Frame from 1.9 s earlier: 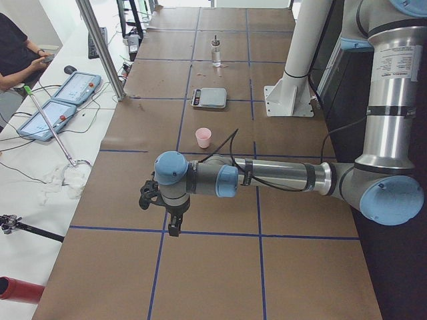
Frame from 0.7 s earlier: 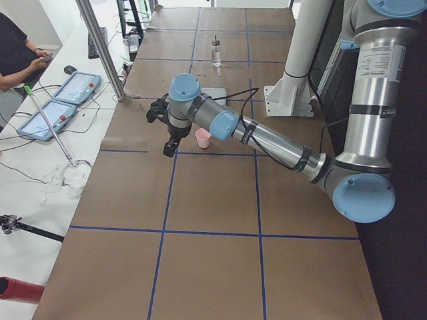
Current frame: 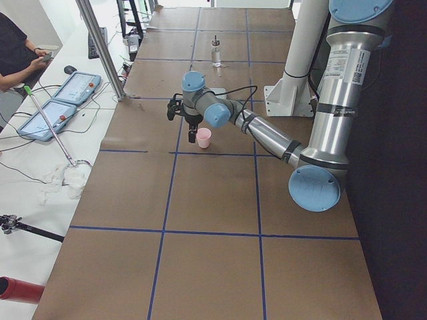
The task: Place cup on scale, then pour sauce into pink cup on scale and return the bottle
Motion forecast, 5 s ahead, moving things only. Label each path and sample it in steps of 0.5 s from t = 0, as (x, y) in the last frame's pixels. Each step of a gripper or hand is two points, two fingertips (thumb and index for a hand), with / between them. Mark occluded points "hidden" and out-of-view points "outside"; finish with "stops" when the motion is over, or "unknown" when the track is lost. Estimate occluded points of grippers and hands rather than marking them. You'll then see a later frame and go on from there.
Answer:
pink cup: (204, 137) (204, 137) (204, 137) (204, 137) (204, 137) (204, 137) (205, 130) (206, 116) (207, 100) (208, 86) (208, 89)
human hand on the left: (43, 57)/(47, 64) (44, 59)/(49, 64) (45, 59)/(49, 64) (43, 59)/(47, 65) (45, 59)/(49, 64) (47, 61)/(50, 65) (48, 62)/(50, 65) (49, 62)/(50, 65) (49, 62)/(50, 65) (50, 62)/(52, 66) (62, 66)/(66, 67)
human hand on the right: (46, 53)/(50, 55) (47, 54)/(51, 57) (48, 55)/(52, 57) (47, 55)/(51, 57) (48, 55)/(52, 58) (49, 57)/(53, 59) (57, 52)/(60, 50) (61, 48)/(65, 46) (62, 48)/(65, 46) (62, 48)/(65, 47) (54, 56)/(56, 57)
robot's left gripper: (193, 142)/(196, 126) (199, 141)/(199, 126) (203, 144)/(202, 130) (202, 147)/(201, 133) (203, 148)/(203, 134) (205, 146)/(205, 137) (206, 138)/(206, 137) (207, 114)/(207, 113) (210, 91)/(210, 90) stops

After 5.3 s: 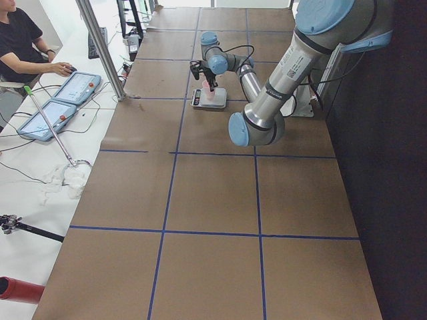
robot's left gripper: (213, 92)/(212, 91) (214, 89)/(210, 81) (204, 89)/(201, 76) (191, 96)/(189, 83) (181, 101)/(182, 88) (181, 105)/(182, 92) (180, 121)/(186, 108) (178, 127)/(185, 115) stops
robot's right gripper: outside outside outside (215, 9)/(217, 5) (221, 26)/(223, 21) (225, 40)/(226, 33) (221, 49)/(220, 41) (220, 52)/(219, 44) (219, 57)/(218, 49) stops

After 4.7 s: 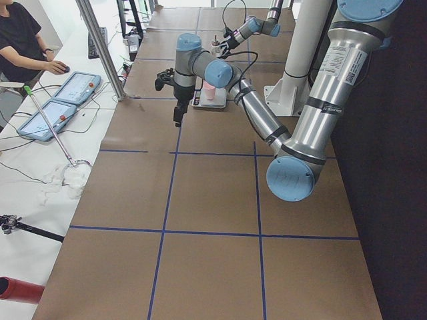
clear glass sauce bottle: (216, 53) (216, 53) (216, 53) (216, 53) (214, 50) (212, 48) (208, 46) (204, 44) (202, 43) (202, 42) (201, 47)
robot's left gripper: (178, 127)/(185, 114) (178, 126)/(184, 113) (178, 126)/(184, 113) (178, 126)/(184, 113) (179, 125)/(184, 111) (179, 124)/(185, 111) (179, 126)/(185, 113) (170, 142)/(180, 129) (156, 177)/(172, 163) (159, 214)/(174, 196) (158, 218)/(173, 200)
robot's right gripper: (218, 59)/(217, 51) (218, 59)/(217, 51) (217, 59)/(216, 50) (215, 60)/(214, 52) (213, 59)/(212, 53) (210, 54)/(209, 47) (208, 52)/(206, 45) (203, 51)/(201, 43) (200, 50)/(198, 40) stops

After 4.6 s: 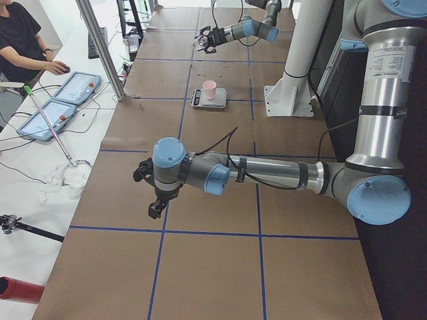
clear glass sauce bottle: (202, 42) (201, 48) (200, 54) (200, 58) (200, 58) (200, 57) (200, 56) (200, 55) (200, 53) (200, 55) (200, 56)
robot's right gripper: (199, 50)/(196, 39) (199, 52)/(197, 41) (199, 58)/(196, 48) (198, 63)/(196, 53) (197, 62)/(196, 53) (198, 60)/(196, 52) (197, 57)/(196, 50) (197, 53)/(196, 47) (196, 52)/(195, 46) (196, 56)/(195, 48) (197, 59)/(196, 50)

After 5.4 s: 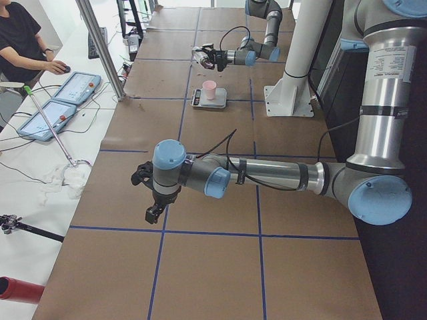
clear glass sauce bottle: (201, 57) (203, 56) (204, 54) (206, 53) (205, 51) (204, 49) (203, 47) (204, 46) (204, 47) stops
robot's left gripper: (155, 220)/(171, 202) (153, 220)/(169, 201) (154, 221)/(170, 202) (154, 220)/(170, 201) (153, 215)/(169, 197) stops
robot's right gripper: (198, 61)/(197, 51) (201, 61)/(200, 50) (203, 60)/(202, 49) (202, 58)/(202, 50) (201, 56)/(201, 49) (200, 54)/(202, 49) (201, 52)/(203, 47) (201, 50)/(204, 46) (203, 53)/(205, 48) stops

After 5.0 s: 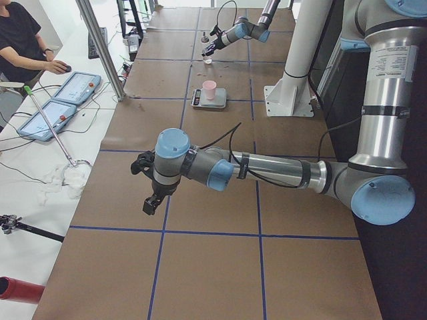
robot's left gripper: (152, 212)/(169, 195) (152, 212)/(169, 195) (150, 213)/(167, 196) (149, 213)/(167, 196) (149, 213)/(166, 196) (149, 212)/(166, 195) (148, 212)/(166, 195) (149, 210)/(166, 194) (150, 210)/(167, 194) (151, 215)/(168, 198) (160, 227)/(176, 209)
robot's right gripper: (203, 54)/(206, 49) (203, 55)/(206, 48) (205, 55)/(208, 47) (210, 55)/(213, 47) (217, 54)/(221, 46) (230, 54)/(234, 45) (237, 44)/(241, 35) (223, 27)/(223, 18) (209, 9)/(207, 1) outside (208, 1)/outside

